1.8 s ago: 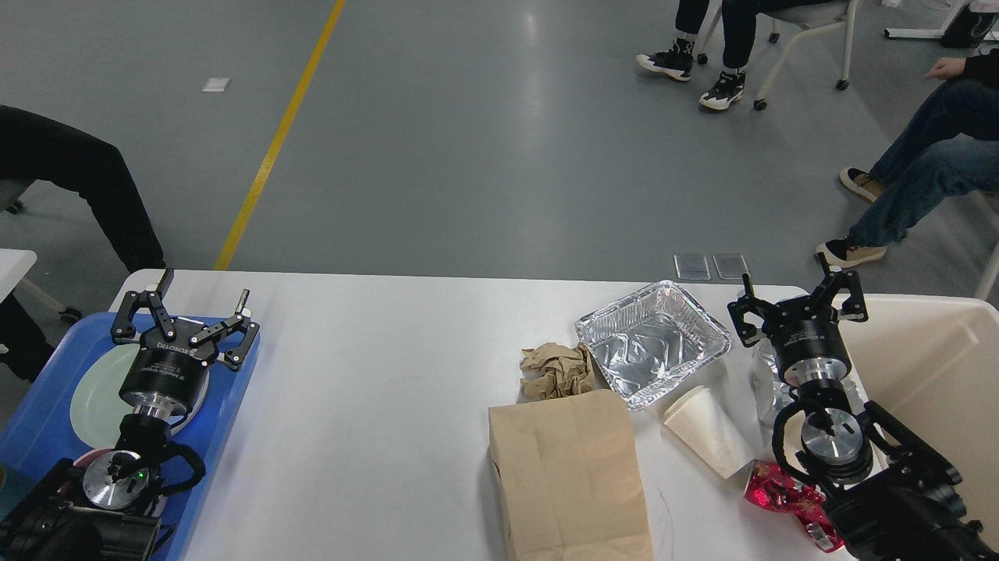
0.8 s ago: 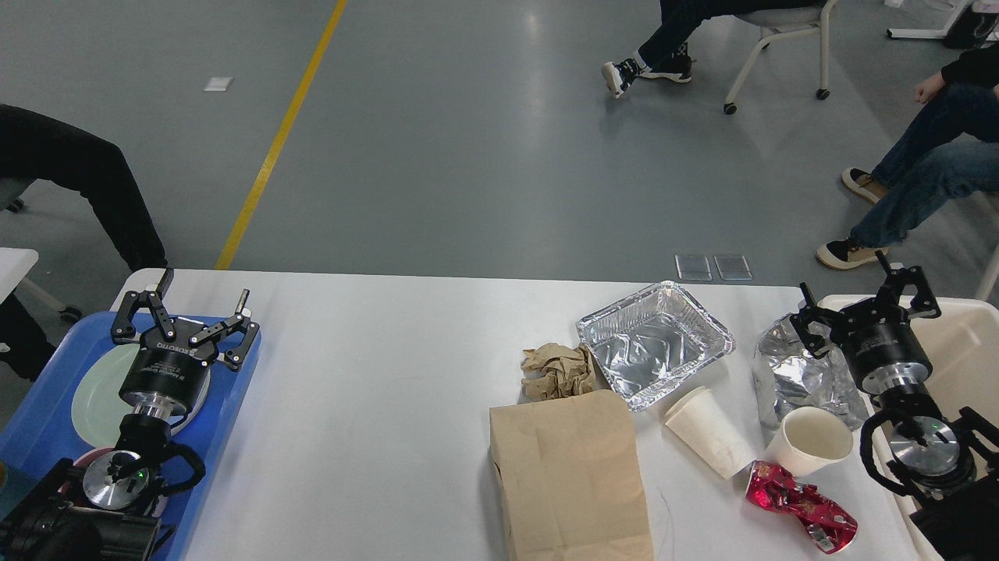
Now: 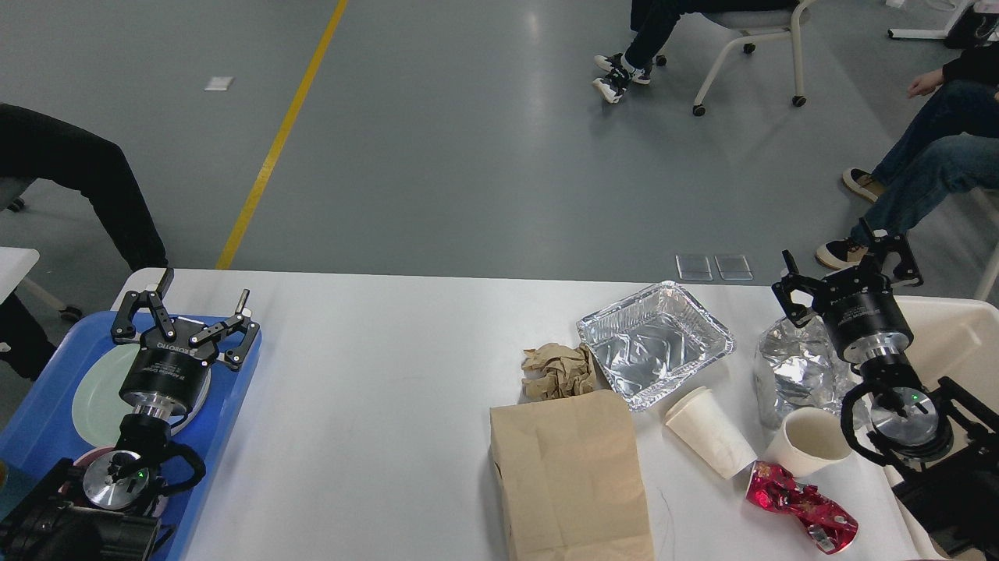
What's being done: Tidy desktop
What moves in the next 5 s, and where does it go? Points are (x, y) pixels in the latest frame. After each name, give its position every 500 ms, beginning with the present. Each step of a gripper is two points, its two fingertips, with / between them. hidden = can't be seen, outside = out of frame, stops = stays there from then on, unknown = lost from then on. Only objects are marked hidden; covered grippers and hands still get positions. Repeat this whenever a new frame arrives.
brown paper bag: (570, 486) (570, 486) (570, 486) (570, 486) (570, 486) (570, 486) (570, 486) (571, 490) (574, 499) (585, 505) (655, 463)
robot's right gripper: (857, 214)/(788, 245) (824, 146)/(792, 210) (710, 187)/(758, 228) (706, 319)/(801, 316) (643, 359)/(736, 360) (509, 453)/(590, 459) (481, 519)/(552, 506) (524, 520)/(571, 511) (542, 538)/(542, 538) (556, 526)/(556, 526) (631, 492)/(631, 492)

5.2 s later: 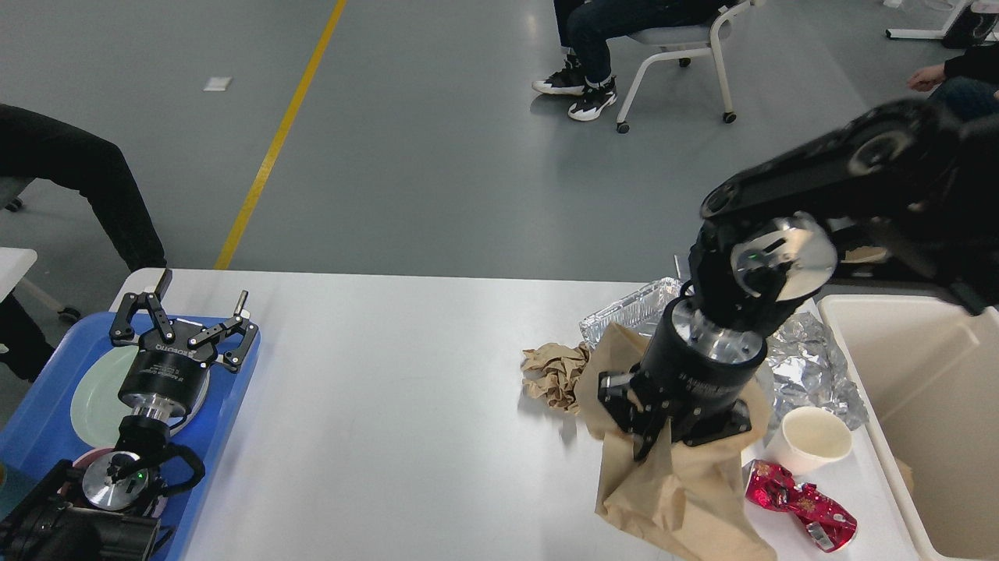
brown paper bag: (674, 449) (830, 340) (949, 316) (982, 411) (961, 464) (948, 486) (949, 504) stops
robot's right gripper: (640, 444)/(640, 444) (809, 332)/(809, 332) (975, 309)/(975, 309) outside (959, 463)/(959, 463) (933, 442)/outside (956, 428)/outside (877, 322)/(958, 342) (773, 316)/(869, 316) (706, 312)/(798, 317) (714, 315)/(802, 325)

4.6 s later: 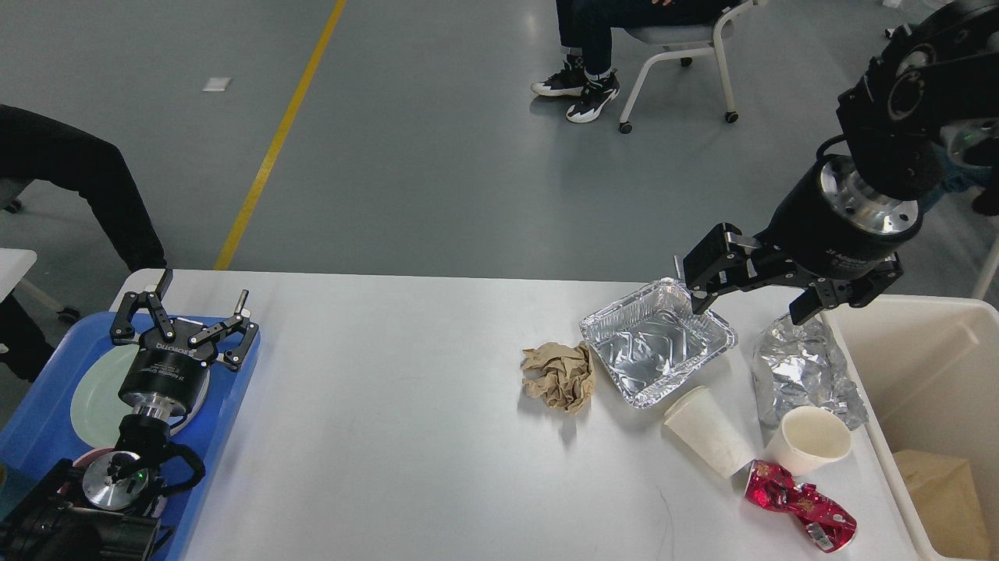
aluminum foil tray: (657, 340) (657, 340) (657, 340) (657, 340) (657, 340) (657, 341) (656, 350) (656, 356) (667, 318) (692, 285) (728, 255)
robot's right gripper: (697, 308)/(788, 316) (714, 309)/(797, 321) (695, 309)/(748, 338) (692, 339)/(738, 370) (670, 347)/(713, 376) (679, 349)/(714, 373) (692, 365)/(697, 368) (697, 371)/(697, 371) (679, 319)/(679, 319) (714, 282)/(714, 282) (806, 251)/(806, 251)

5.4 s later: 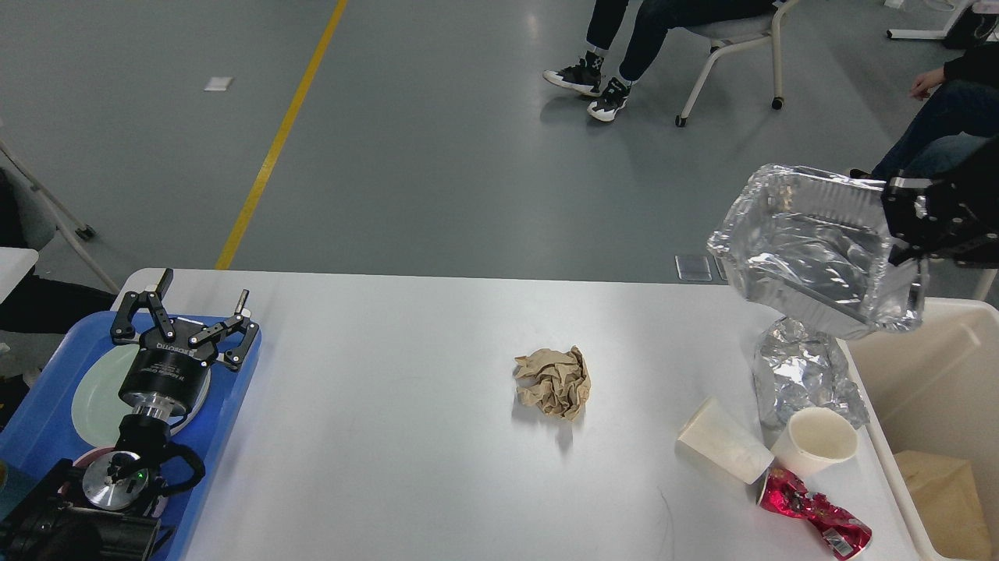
aluminum foil tray: (816, 251) (967, 347) (979, 420) (967, 442) (954, 463) (953, 491) (963, 520) stops
robot's right gripper: (902, 259)/(902, 259) outside outside outside outside outside (995, 384)/outside (857, 292)/(948, 300) (751, 307)/(847, 305) (736, 313)/(829, 315) (760, 295)/(848, 302)

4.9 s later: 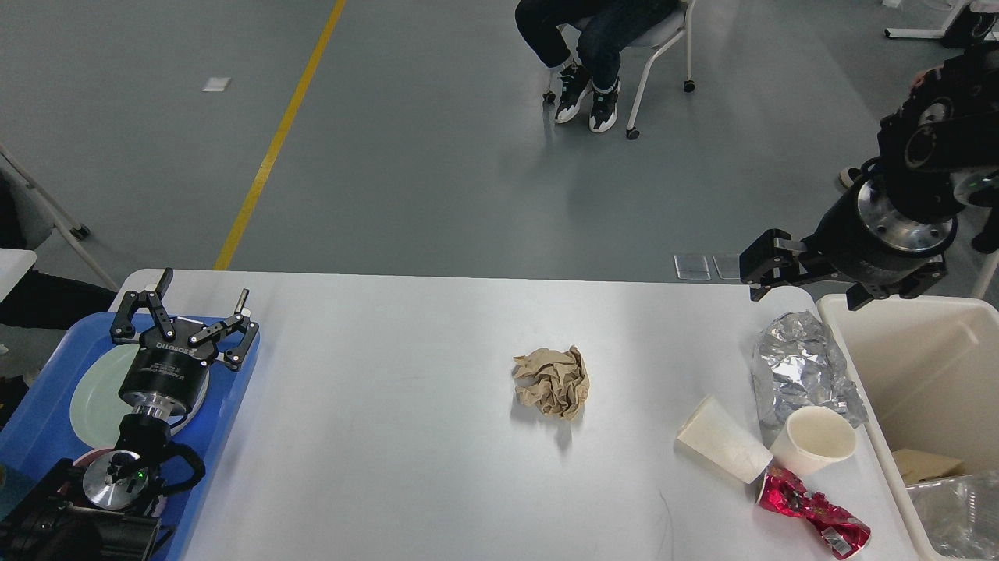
crumpled aluminum foil: (805, 372) (805, 372) (805, 372) (805, 372) (805, 372) (805, 372) (807, 371) (806, 360) (817, 345) (852, 339) (921, 314)
robot's right gripper: (755, 295)/(844, 301) (774, 315)/(855, 325) (789, 336)/(864, 347) (748, 350)/(812, 357) (750, 366)/(812, 373) (753, 375)/(783, 378) (767, 382)/(767, 382) (765, 386)/(765, 386) (771, 352)/(771, 352) (789, 322)/(789, 322) (857, 284)/(857, 284)

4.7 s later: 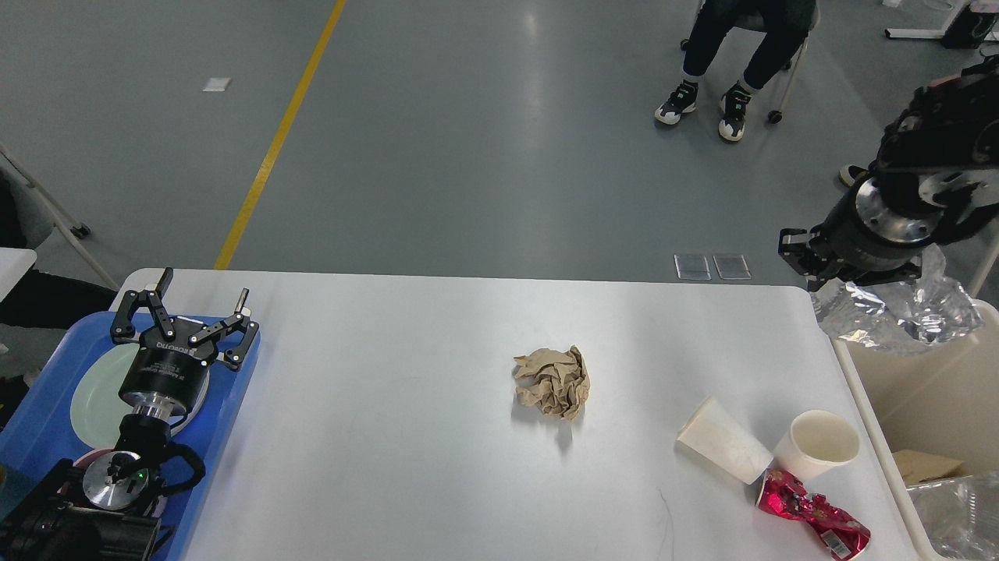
crumpled aluminum foil: (896, 309) (938, 317) (980, 325) (995, 373) (993, 443) (970, 475) (961, 507) stops
robot's right gripper: (803, 297)/(803, 297) (905, 284)/(905, 284) (983, 283)/(983, 283) outside outside (911, 439)/(972, 469) (903, 419)/(971, 453) (852, 322)/(932, 340) (772, 323)/(868, 325) (758, 319)/(854, 327) (783, 299)/(882, 309)

